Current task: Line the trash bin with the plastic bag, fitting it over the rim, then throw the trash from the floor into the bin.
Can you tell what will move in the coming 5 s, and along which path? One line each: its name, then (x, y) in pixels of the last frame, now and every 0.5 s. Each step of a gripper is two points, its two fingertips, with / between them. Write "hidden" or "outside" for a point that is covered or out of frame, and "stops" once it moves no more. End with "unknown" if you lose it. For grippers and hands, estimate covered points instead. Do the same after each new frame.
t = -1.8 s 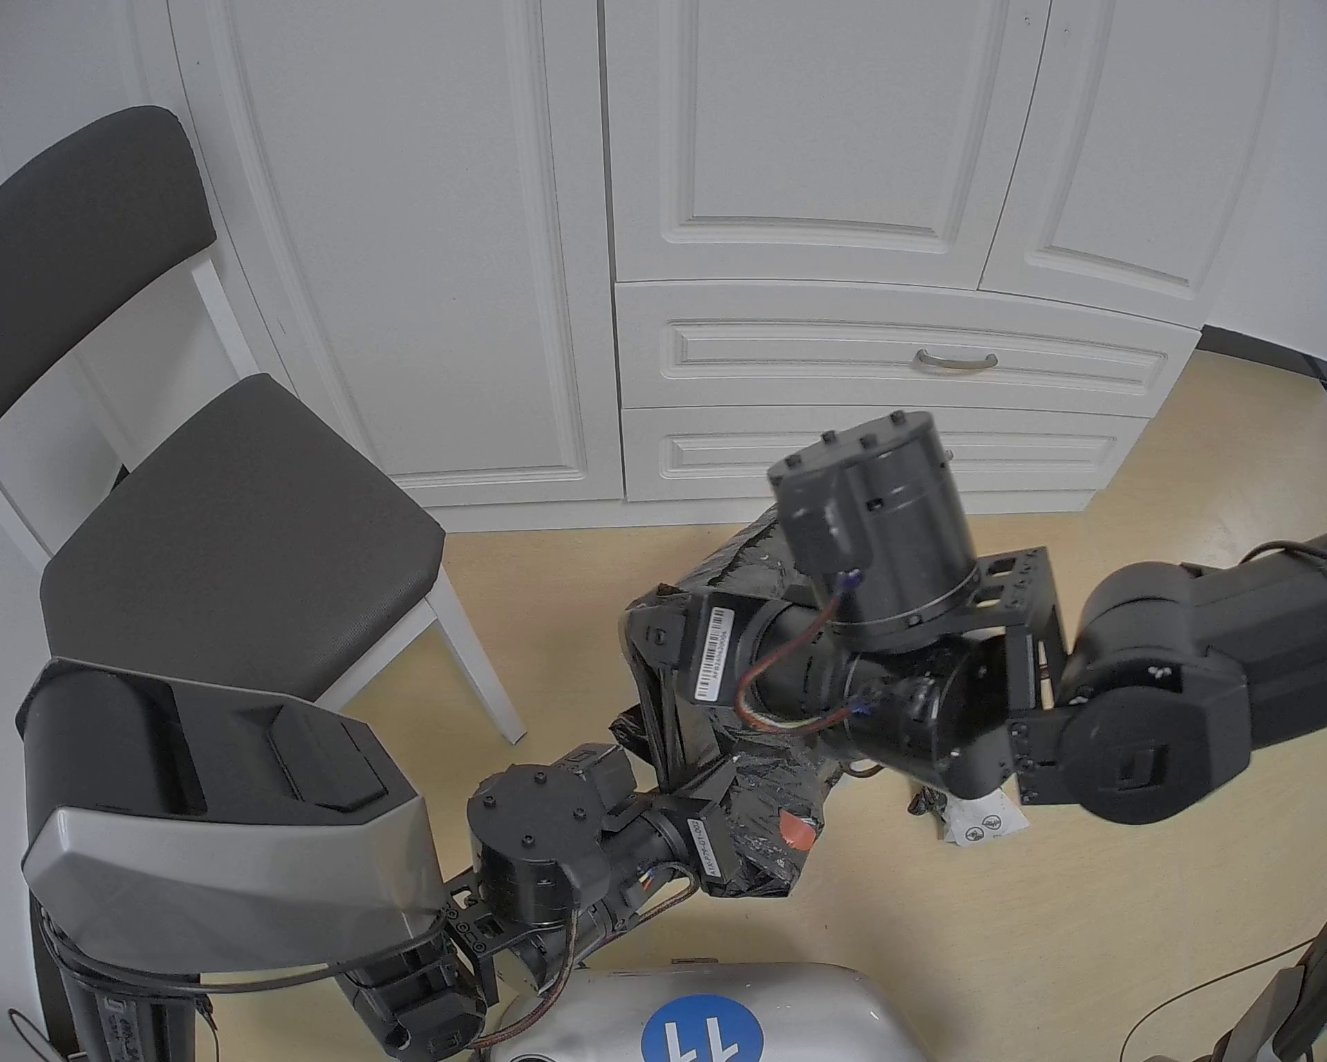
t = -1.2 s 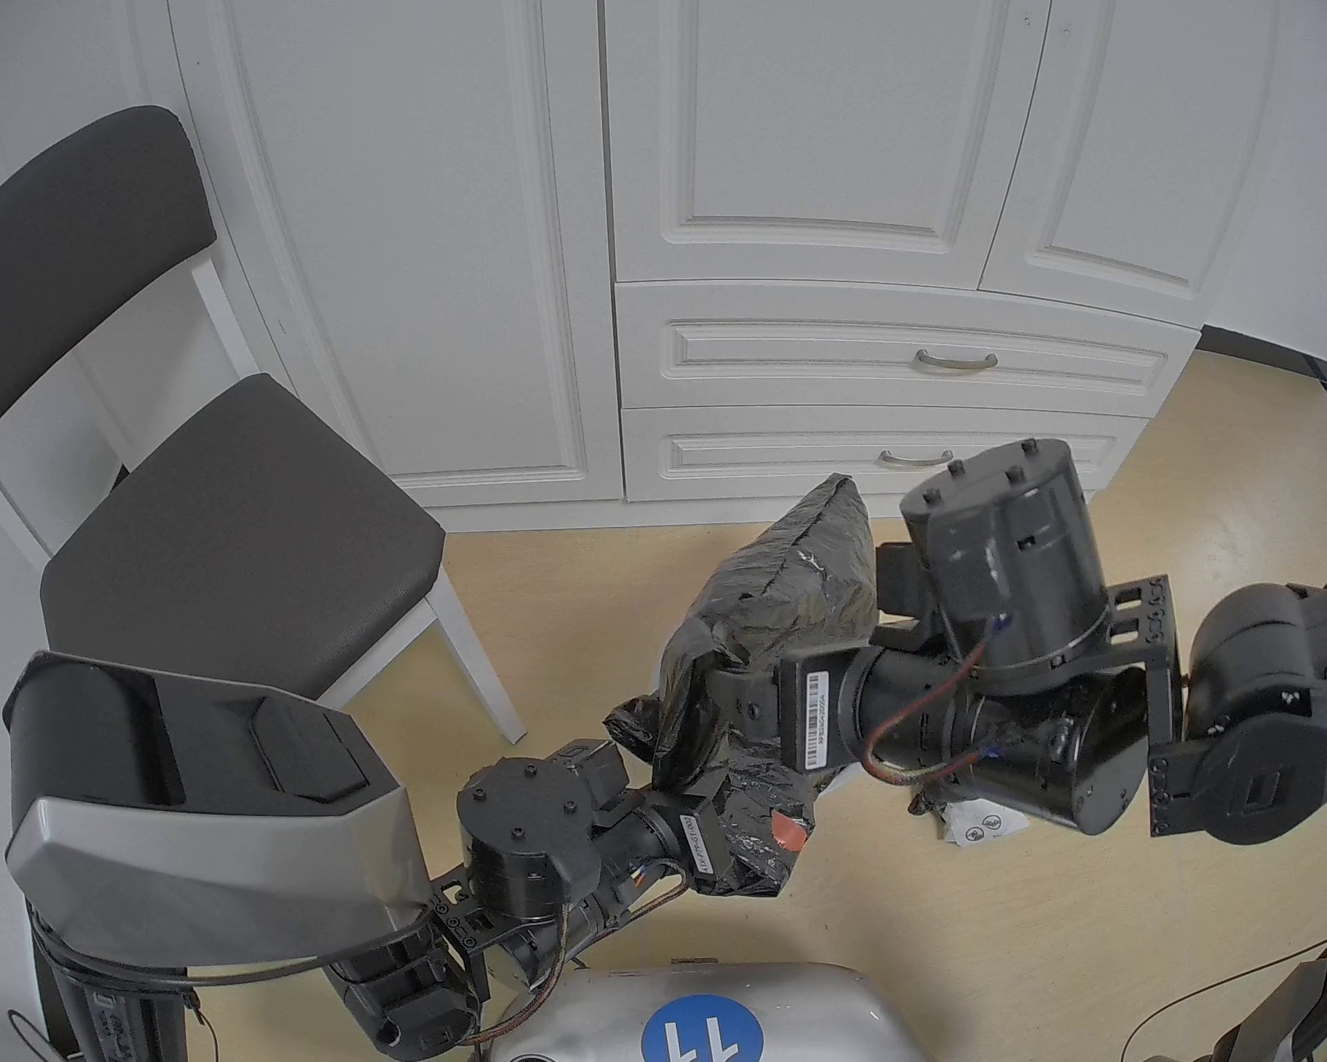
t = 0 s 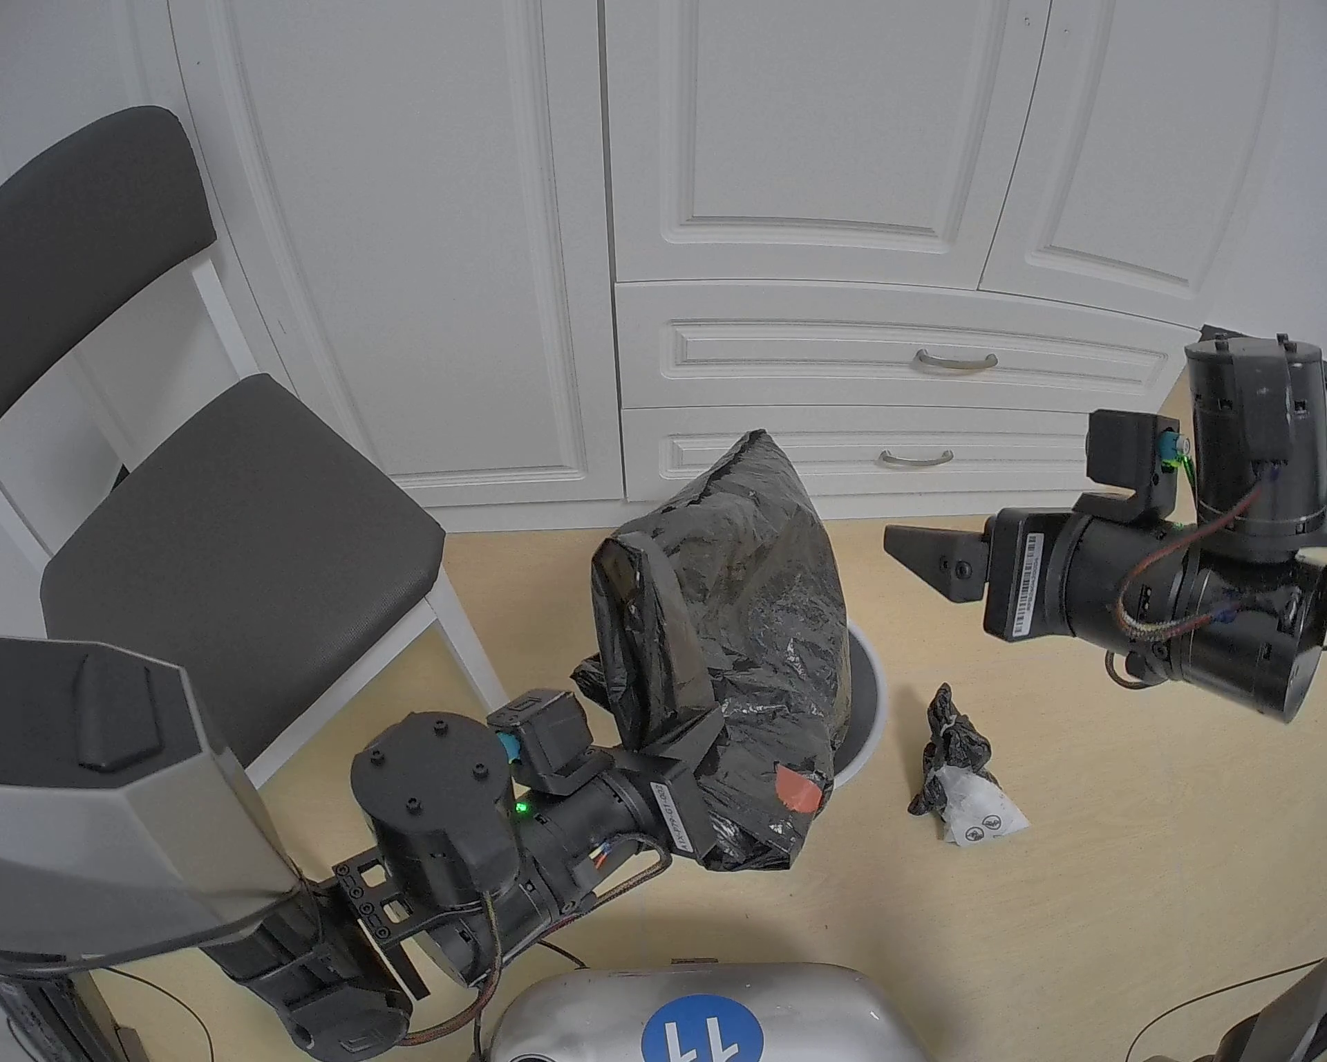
black plastic bag: (721, 643) (726, 639) (763, 668) (732, 690) (701, 713) (688, 735) (686, 757) (685, 780) (682, 780) (679, 774) (678, 763)
robot's left gripper: (709, 718)/(716, 719) (715, 706)/(722, 706) (748, 744)/(755, 747) (651, 725)/(655, 730) (638, 767)/(642, 773) (636, 848)/(639, 855) (636, 852)/(639, 859) (639, 853)/(642, 860) (646, 830)/(649, 836) (640, 796)/(644, 801) (644, 795)/(647, 799)
robot's right gripper: (895, 533)/(1021, 529) (905, 430)/(1008, 481) (988, 487)/(993, 489) (1018, 508)/(1023, 509) (961, 501)/(966, 503) (921, 547)/(926, 547) (843, 563)/(847, 564) (793, 669)/(797, 670) (762, 720)/(767, 720) (747, 735)/(751, 735) (744, 747)/(748, 748)

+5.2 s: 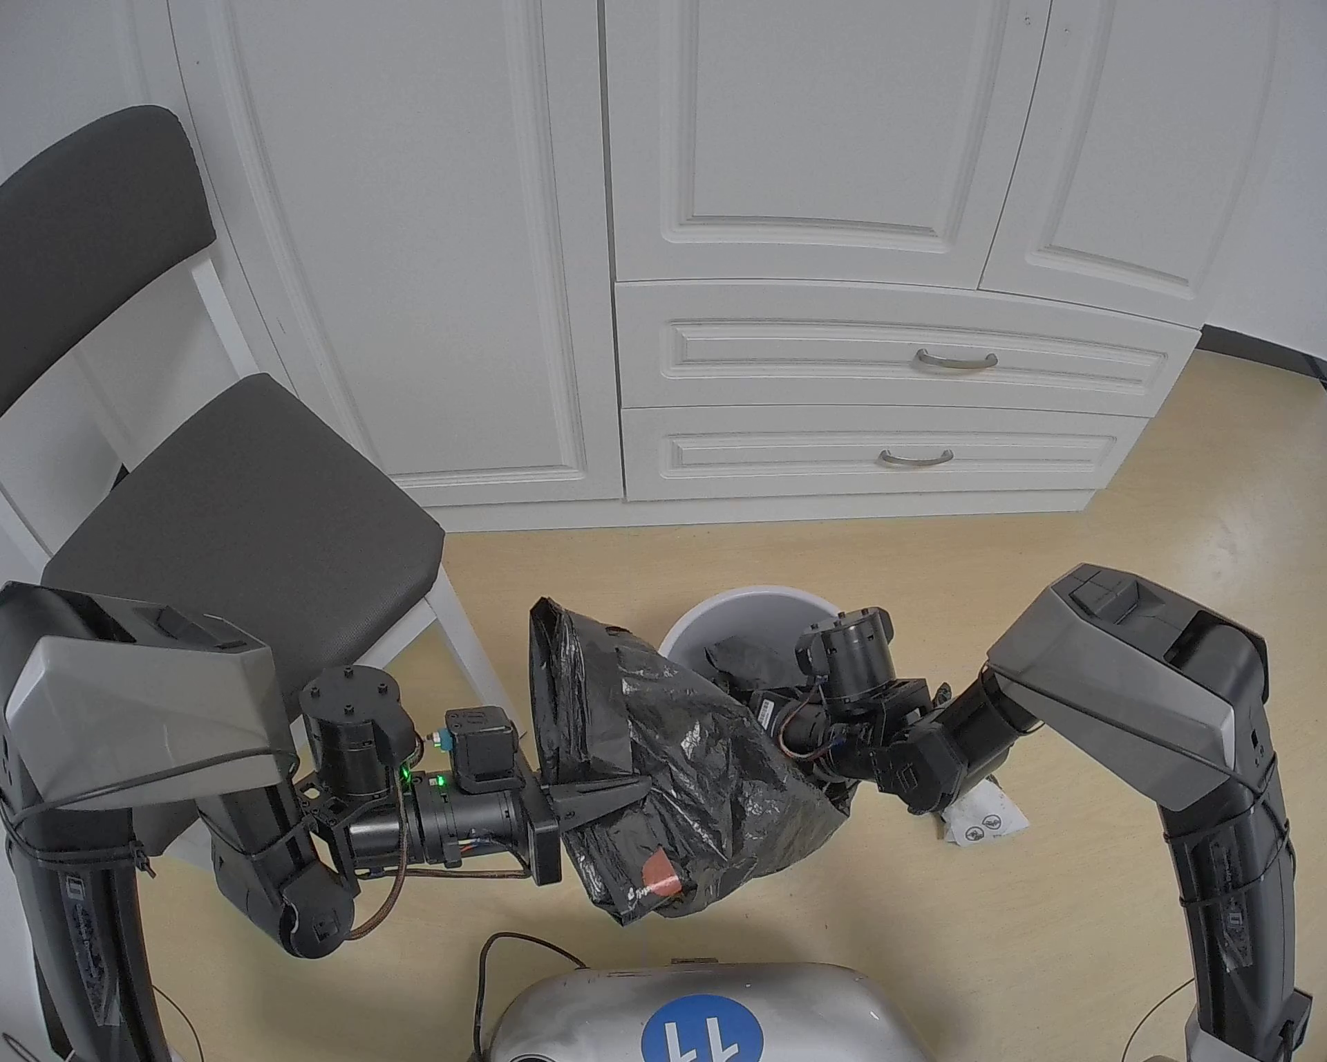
black plastic bag: (678, 757) (688, 726) (699, 718) (697, 730) (691, 735) (682, 730) (681, 720) (693, 704) (705, 689) (728, 671) (751, 653)
robot's left gripper: (641, 784)/(645, 789) (622, 738)/(626, 741) (626, 738)/(630, 740) (621, 761)/(625, 764) (622, 765)/(626, 768) (622, 740)/(626, 743) (624, 731)/(628, 734) (627, 723)/(631, 725) (661, 692)/(666, 692) (714, 669)/(721, 670) (734, 637)/(741, 638)
robot's right gripper: (748, 726)/(752, 727) (774, 655)/(777, 657) (804, 599)/(808, 602) (822, 557)/(825, 560) (792, 599)/(795, 602) (785, 657)/(789, 659) (797, 650)/(800, 652) (858, 553)/(861, 555) (930, 490)/(934, 492) (995, 501)/(999, 503) (1046, 532)/(1050, 533)

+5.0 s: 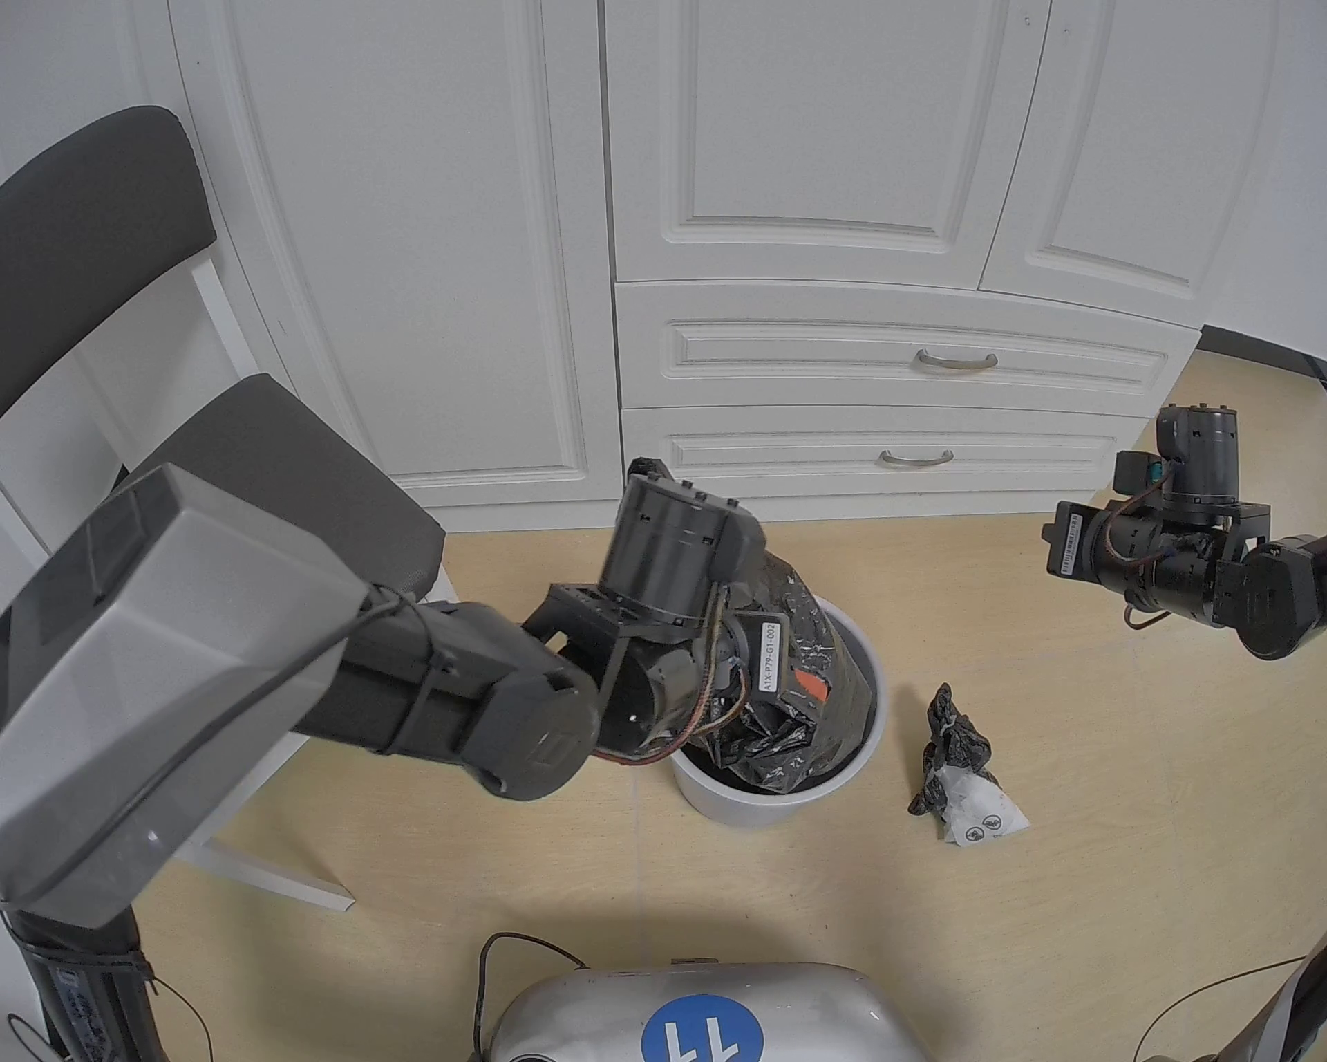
robot's left gripper: (734, 637)/(741, 638) (771, 674)/(777, 675) (778, 687)/(785, 688) (753, 664)/(826, 674) (702, 657)/(830, 682) (598, 672)/(727, 696) (568, 671)/(682, 687) (554, 681)/(666, 695) (549, 676)/(662, 690) stops
robot's right gripper: (1046, 532)/(1050, 533) (1074, 549)/(1078, 550) (1072, 555)/(1076, 556) (1080, 539)/(1084, 539) (1079, 541)/(1083, 541) (993, 559)/(997, 558) (876, 547)/(881, 546) (803, 581)/(808, 581) (786, 557)/(790, 558) (736, 565)/(828, 578) (743, 578)/(831, 592)

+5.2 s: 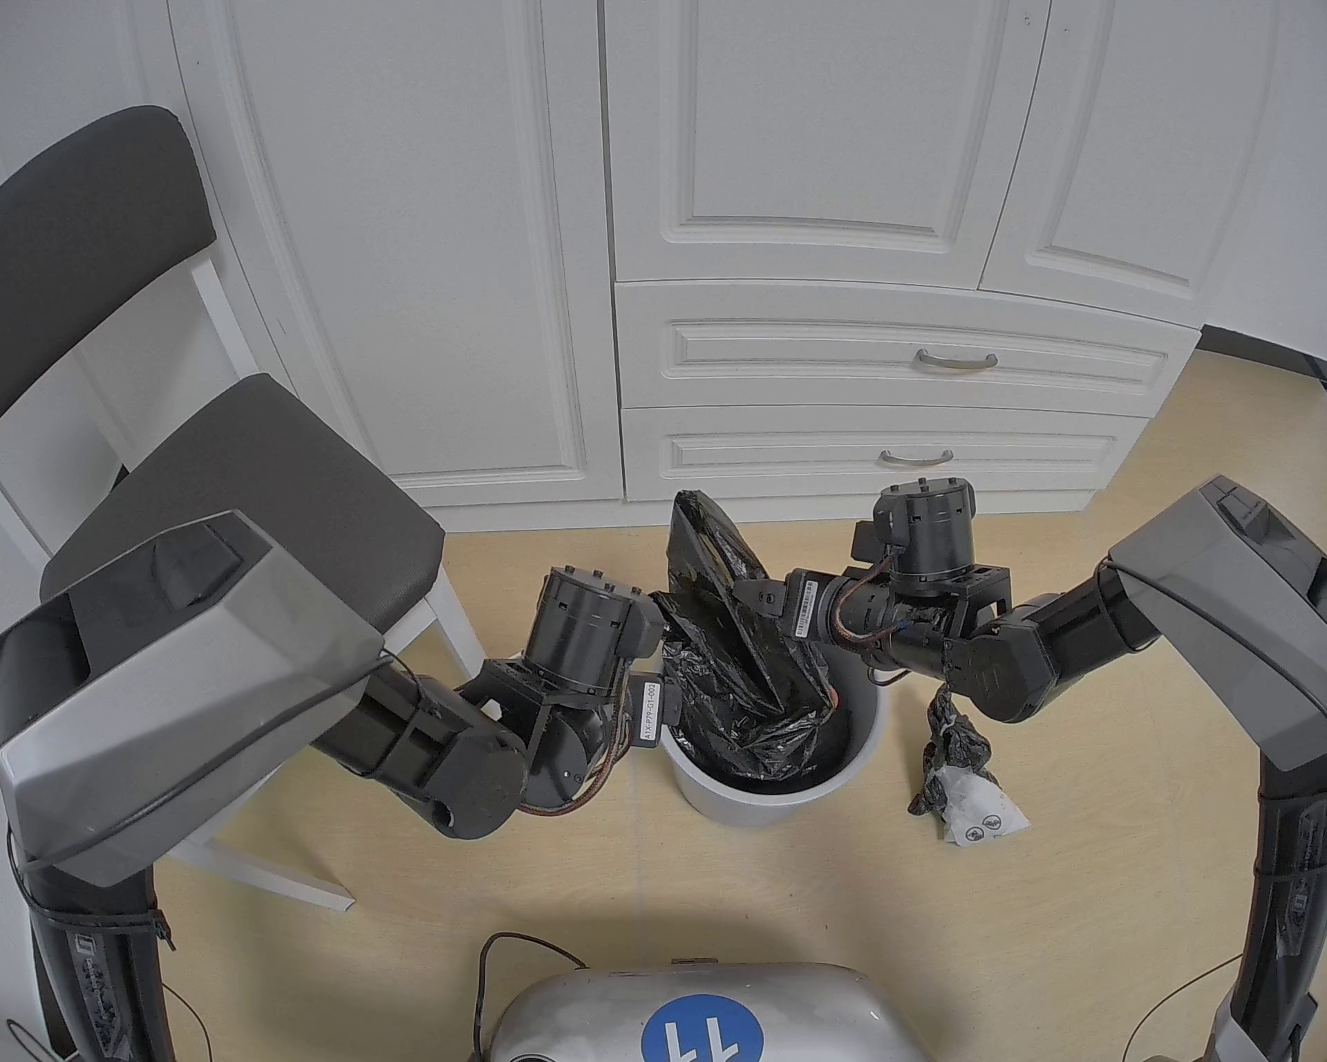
black plastic bag: (746, 657) (746, 658) (746, 651) (748, 647) (749, 643) (750, 643) (752, 636) (758, 647) (766, 662) (773, 680) (781, 707)
robot's left gripper: (550, 676)/(662, 689) (554, 684)/(666, 697) (575, 671)/(684, 676) (584, 649)/(687, 644) (579, 647)/(681, 640) (610, 653)/(711, 650) (629, 632)/(715, 628) (660, 641)/(665, 640) (610, 666)/(616, 666) (626, 681)/(632, 680) (606, 675)/(612, 675)
robot's right gripper: (739, 588)/(826, 602) (759, 597)/(804, 604) (774, 599)/(779, 600) (777, 590)/(781, 591) (777, 589)/(781, 590) (777, 589)/(781, 589) (779, 583)/(784, 584) (783, 582)/(787, 583) (879, 607)/(884, 608) (861, 718)/(866, 720) (886, 778)/(891, 780)

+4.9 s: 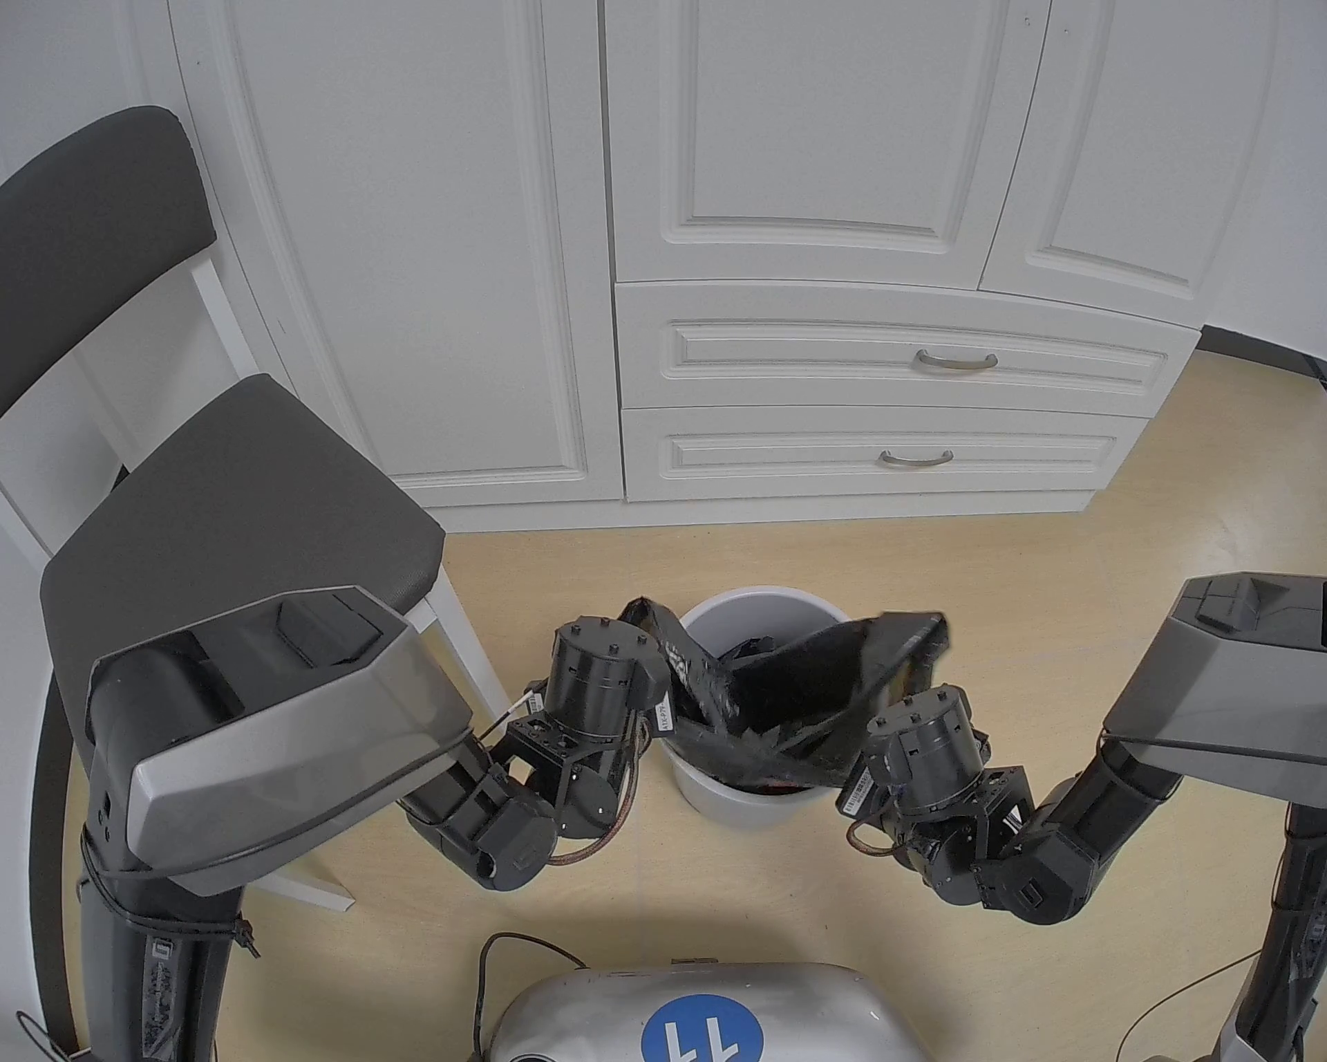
black plastic bag: (780, 701) (786, 730) (787, 736) (787, 741) (788, 747) (785, 748) (775, 751) (771, 753) (770, 751) (764, 748) (757, 741)
robot's left gripper: (612, 672)/(618, 671) (614, 693)/(620, 692) (619, 718)/(625, 718) (624, 752)/(631, 752) (632, 754)/(638, 754) (627, 759)/(633, 759) (620, 778)/(626, 779) stops
robot's right gripper: (880, 770)/(885, 772) (895, 796)/(900, 797) (900, 755)/(905, 756) (867, 790)/(952, 790) (911, 776)/(1018, 738) (877, 739)/(982, 663) (722, 790)/(804, 704) (722, 794)/(797, 718) (730, 802)/(803, 730) (755, 744)/(799, 707) (752, 652)/(756, 650)

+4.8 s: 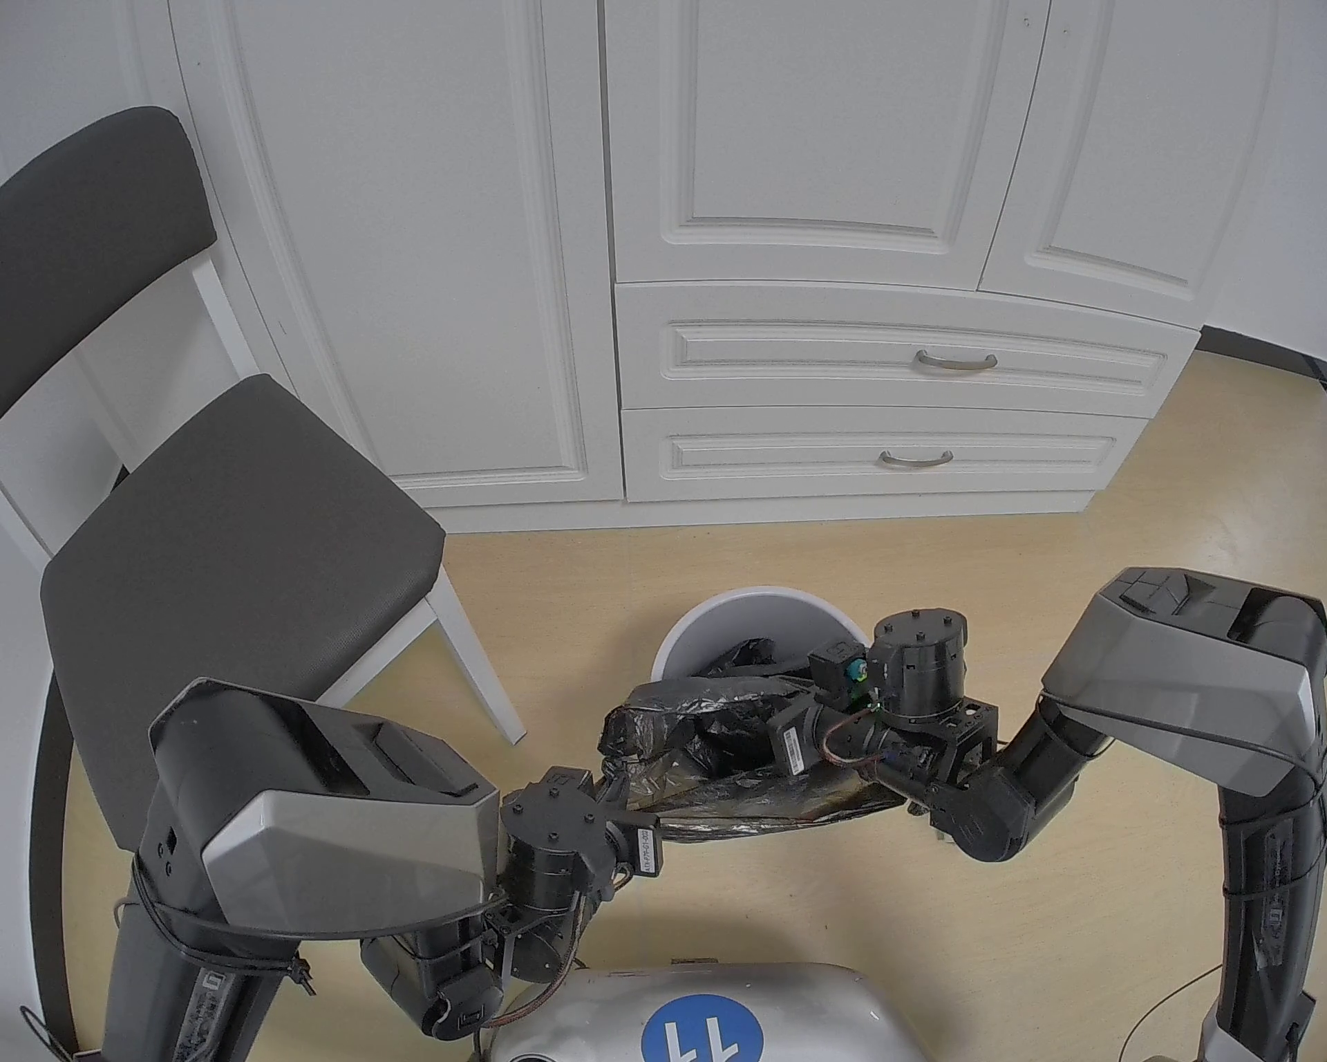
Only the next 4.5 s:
black plastic bag: (759, 747) (754, 733) (750, 720) (749, 707) (760, 706) (771, 706) (775, 705) (779, 707) (785, 711) (792, 714)
robot's left gripper: (616, 783)/(622, 783) (624, 782)/(630, 782) (628, 780)/(634, 781) (629, 781)/(635, 782) (629, 776)/(635, 776) (645, 754)/(651, 755) stops
robot's right gripper: (767, 687)/(771, 684) (715, 613)/(720, 611) (700, 571)/(705, 570) (675, 593)/(770, 569) (770, 603)/(866, 574) (894, 555)/(984, 537) (936, 709)/(1014, 677) (898, 722)/(973, 701) (865, 722)/(907, 722) (919, 716)/(923, 716)

